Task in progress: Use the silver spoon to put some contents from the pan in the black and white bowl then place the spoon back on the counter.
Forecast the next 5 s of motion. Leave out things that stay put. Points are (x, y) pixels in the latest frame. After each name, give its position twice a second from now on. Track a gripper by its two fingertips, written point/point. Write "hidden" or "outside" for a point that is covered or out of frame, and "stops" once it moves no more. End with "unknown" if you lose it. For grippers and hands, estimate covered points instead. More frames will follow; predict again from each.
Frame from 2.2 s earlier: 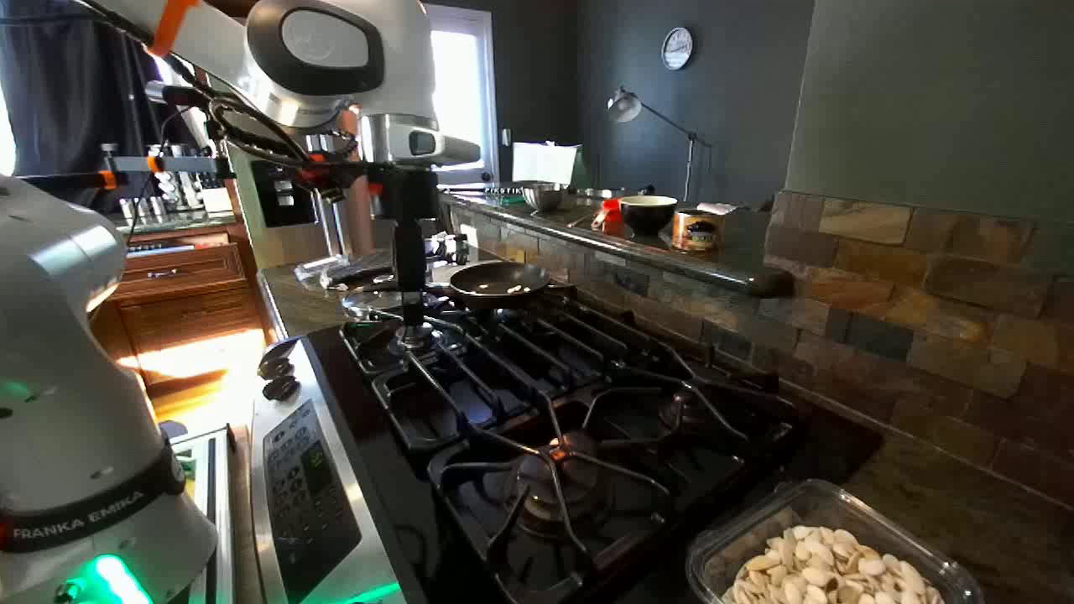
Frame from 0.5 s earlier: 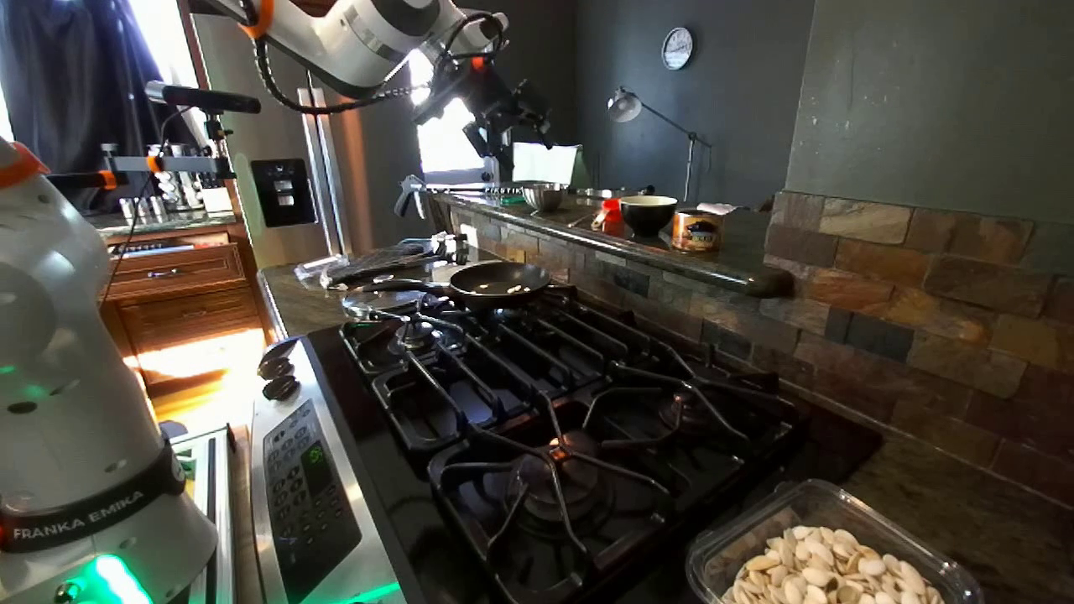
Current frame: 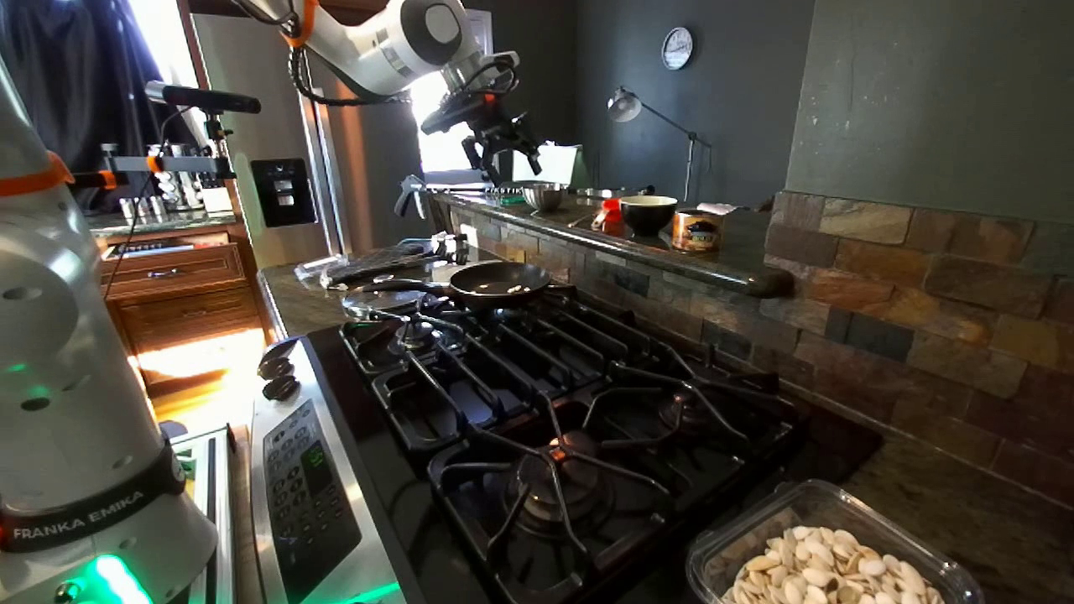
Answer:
gripper: (539, 172)/(502, 184) (541, 171)/(504, 182) (570, 146)/(533, 158) (578, 152)/(541, 154) (584, 163)/(548, 160) (579, 189)/(545, 183) (586, 203)/(552, 203) (594, 203)/(561, 203) (592, 209)/(569, 208) stops

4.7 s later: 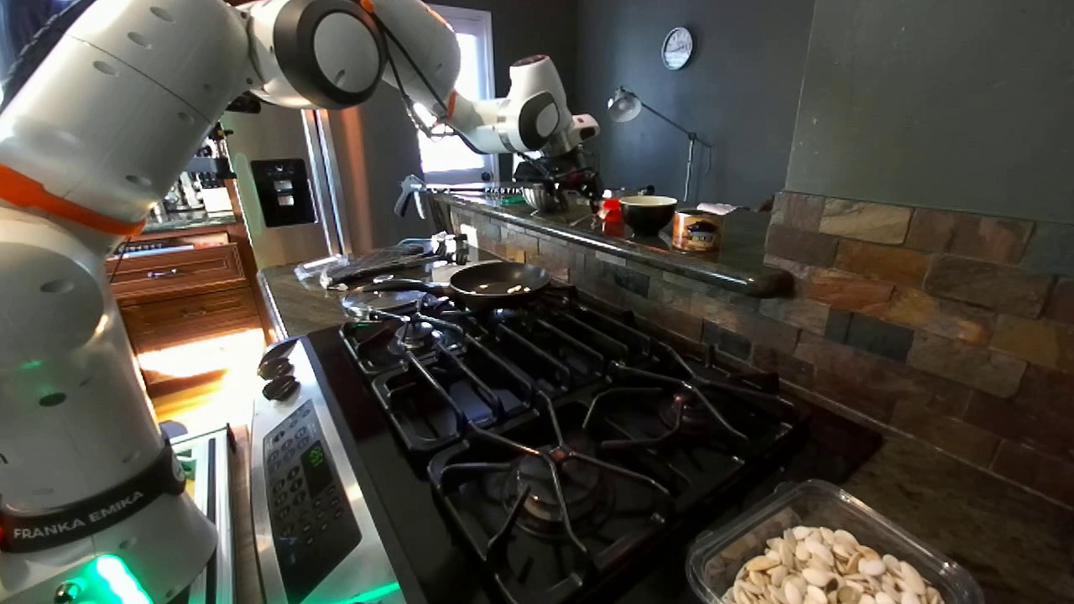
silver spoon: (586, 218) (586, 218) (584, 217) (584, 216) (578, 206) (553, 205) (525, 205) (503, 217) (481, 228) (473, 238) (475, 246)
gripper: (597, 211)/(568, 209) (589, 217)/(578, 216) (586, 216)/(582, 216) (584, 216)/(582, 215) (581, 208)/(579, 208) (554, 198)/(551, 198) (526, 204)/(524, 204) (497, 221)/(494, 221) (474, 227)/(471, 227) (476, 244)/(475, 243) (475, 244)/(474, 243)

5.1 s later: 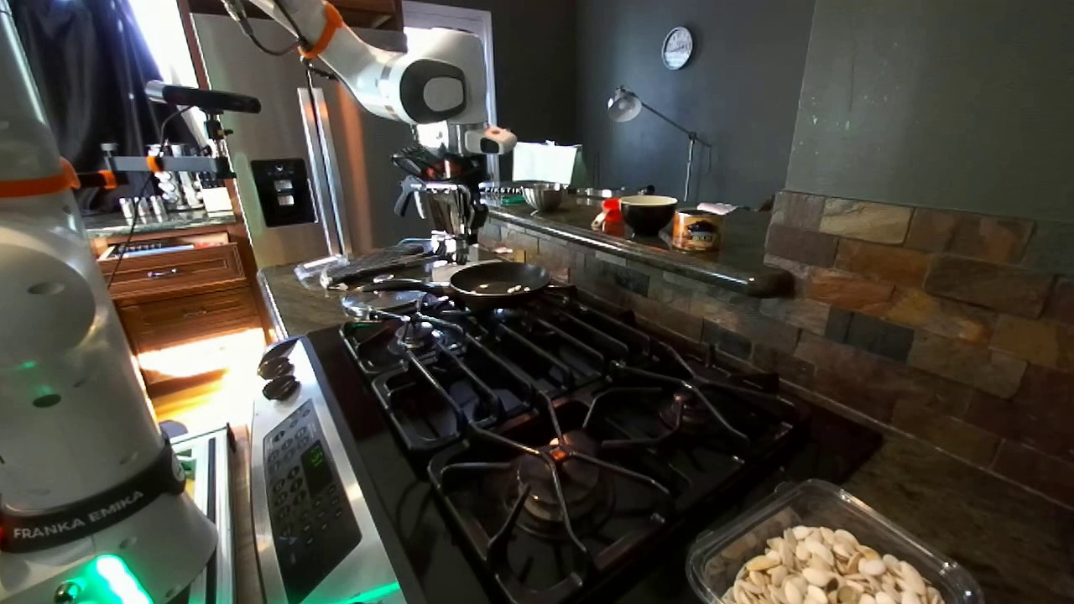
silver spoon: (475, 247) (471, 262) (470, 270) (477, 274) (483, 279) (489, 278) (497, 277) (504, 277) (508, 275) (510, 270) (504, 267)
gripper: (474, 243)/(472, 242) (468, 247)/(467, 245) (466, 261)/(466, 259) (467, 273)/(467, 270) (472, 278)/(472, 276) (480, 280)/(480, 278) (488, 282)/(488, 280) (495, 285)/(494, 282) (500, 285)/(500, 283) (501, 276)/(500, 274) (492, 269)/(491, 267)

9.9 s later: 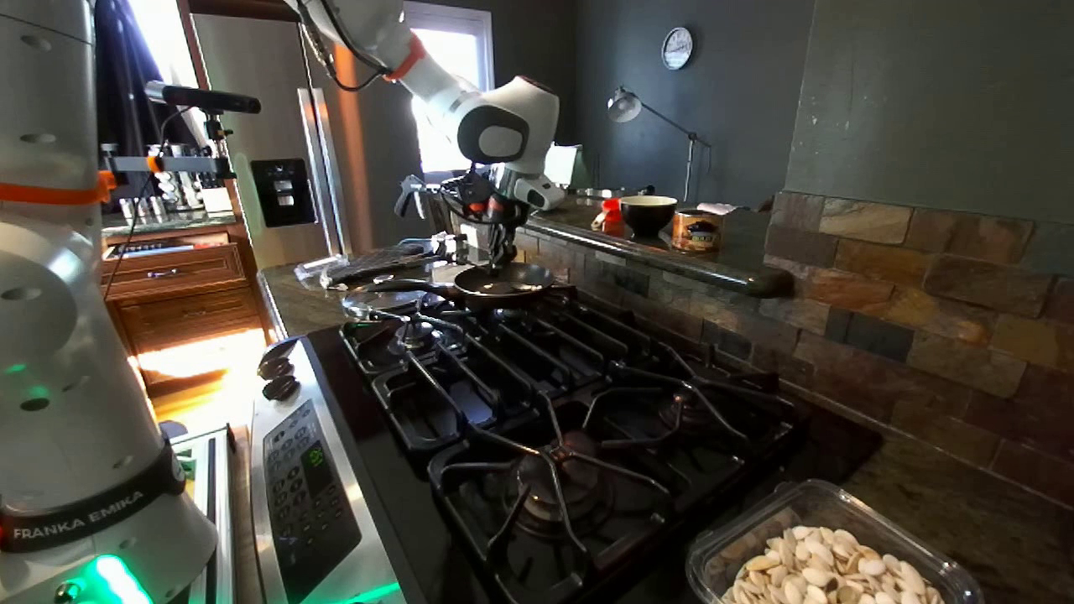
silver spoon: (507, 272) (511, 271) (515, 270) (520, 269) (525, 268) (528, 267) (526, 262) (523, 255) (522, 244) (527, 223) (536, 201)
gripper: (494, 276)/(493, 274) (502, 274)/(501, 272) (504, 276)/(504, 274) (507, 279)/(507, 278) (518, 278)/(518, 277) (522, 276)/(521, 274) (520, 270)/(520, 269) (520, 262)/(519, 261) (515, 244)/(514, 243) (516, 225)/(515, 224) (536, 199)/(535, 198)

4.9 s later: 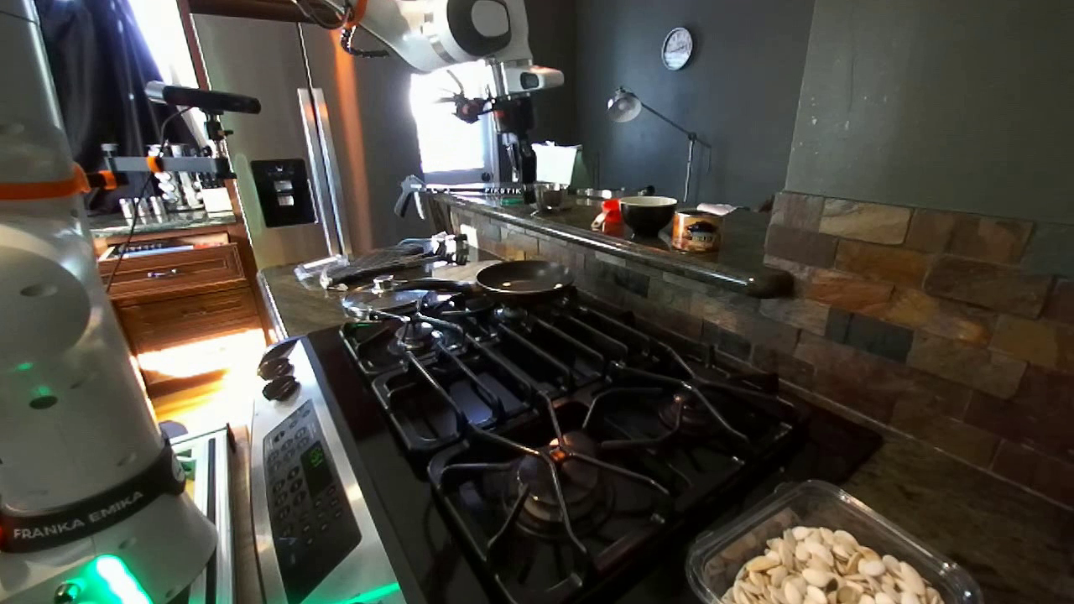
silver spoon: (532, 205) (562, 176) (584, 168) (602, 170) (620, 172) (627, 171) (630, 167) (630, 162) (623, 156) (607, 151) (586, 158)
gripper: (532, 203)/(531, 202) (564, 173)/(563, 173) (596, 165)/(594, 165) (612, 171)/(610, 172) (623, 171)/(621, 173) (628, 172)/(626, 174) (629, 162)/(628, 165) (636, 159)/(635, 163) (635, 150)/(633, 153) (606, 149)/(604, 152) (589, 154)/(587, 155)

